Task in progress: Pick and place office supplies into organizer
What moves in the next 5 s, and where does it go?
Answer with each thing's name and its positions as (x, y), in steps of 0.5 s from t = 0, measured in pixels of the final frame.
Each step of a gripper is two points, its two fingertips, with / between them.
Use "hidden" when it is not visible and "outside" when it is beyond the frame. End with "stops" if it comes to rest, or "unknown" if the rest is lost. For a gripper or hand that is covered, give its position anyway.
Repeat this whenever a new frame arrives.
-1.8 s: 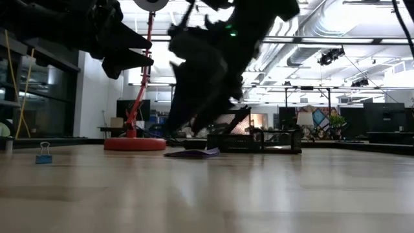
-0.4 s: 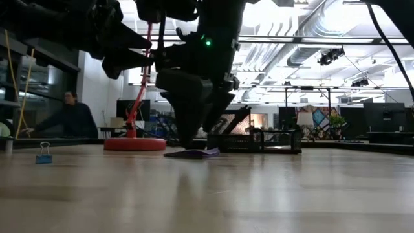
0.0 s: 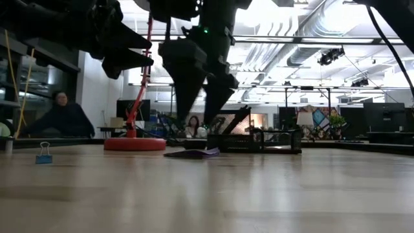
robot's right gripper: (183, 122)/(208, 124) (163, 102)/(193, 124) (187, 101)/(213, 106) (183, 100)/(209, 109) (184, 105)/(207, 111) (185, 122)/(208, 129) (182, 133)/(202, 139) (188, 149)/(206, 150) (190, 150)/(207, 149) (194, 164)/(211, 160) (198, 163)/(210, 160)

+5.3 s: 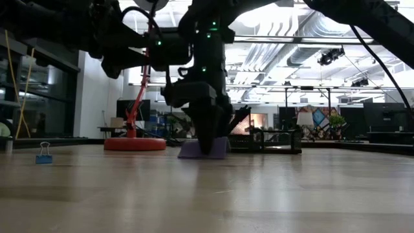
purple sticky note pad: (204, 149) (234, 127) (263, 104) (288, 88) (282, 109) (277, 124) (277, 137) (278, 146) stops
robot's right gripper: (207, 155)/(216, 153) (215, 114)/(221, 116) (248, 91)/(254, 92) (288, 92)/(294, 94) (284, 111)/(285, 112) (279, 130)/(278, 130) (276, 130)/(274, 130) (279, 131)/(279, 130) (275, 112)/(271, 124) (289, 122)/(301, 125) (334, 112)/(341, 130)

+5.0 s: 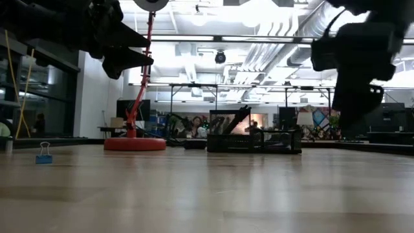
robot's left gripper: (155, 62)/(156, 51) (155, 62)/(156, 51) (155, 62)/(156, 51) (155, 62)/(156, 51) (155, 62)/(156, 51) (147, 84)/(147, 76) (124, 92)/(123, 91) (100, 116)/(102, 114) (89, 124)/(85, 120) (75, 147)/(70, 144) (79, 164)/(78, 166)
robot's right gripper: (334, 112)/(341, 130) (358, 135)/(338, 146) (358, 107)/(323, 122) (340, 102)/(312, 111) stops

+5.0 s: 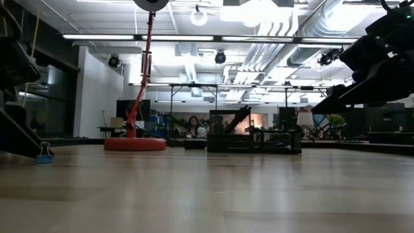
blue binder clip: (44, 156) (44, 156) (50, 155) (59, 154) (74, 144) (102, 131) (151, 110) (187, 87) (198, 84) (198, 88) (197, 92)
robot's left gripper: (79, 164)/(78, 166) (81, 164)/(78, 168) (83, 162)/(82, 163) (94, 162)/(94, 162) (98, 158)/(98, 158) (126, 140)/(126, 140) (164, 115)/(164, 115) (195, 88)/(196, 88) (202, 82)/(203, 82) (198, 87)/(199, 87) (195, 92)/(195, 92)

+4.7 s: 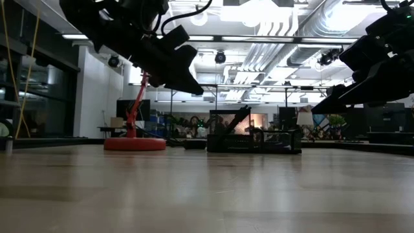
blue binder clip: (197, 88) (197, 95) (214, 100) (219, 104) (218, 108) (217, 110) hidden hidden hidden hidden hidden
robot's left gripper: (197, 88)/(198, 88) (195, 92)/(195, 92) (211, 96)/(211, 96) (214, 100)/(215, 100) (214, 104)/(214, 104) (212, 104)/(214, 104) (208, 110)/(212, 110) (195, 123)/(201, 124) (173, 114)/(180, 114) (113, 147)/(122, 143) (56, 125)/(70, 120)

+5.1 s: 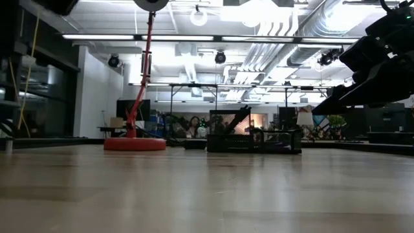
robot's left gripper: (62, 110)/(76, 102) (52, 105)/(64, 92) outside outside outside outside outside outside outside outside outside
robot's right gripper: (338, 104)/(312, 114) (338, 105)/(313, 115) (340, 109)/(315, 118) (341, 111)/(315, 120) (342, 113)/(316, 121) (344, 116)/(318, 124) (344, 117)/(318, 124) (344, 117)/(318, 124) (345, 118)/(319, 125) stops

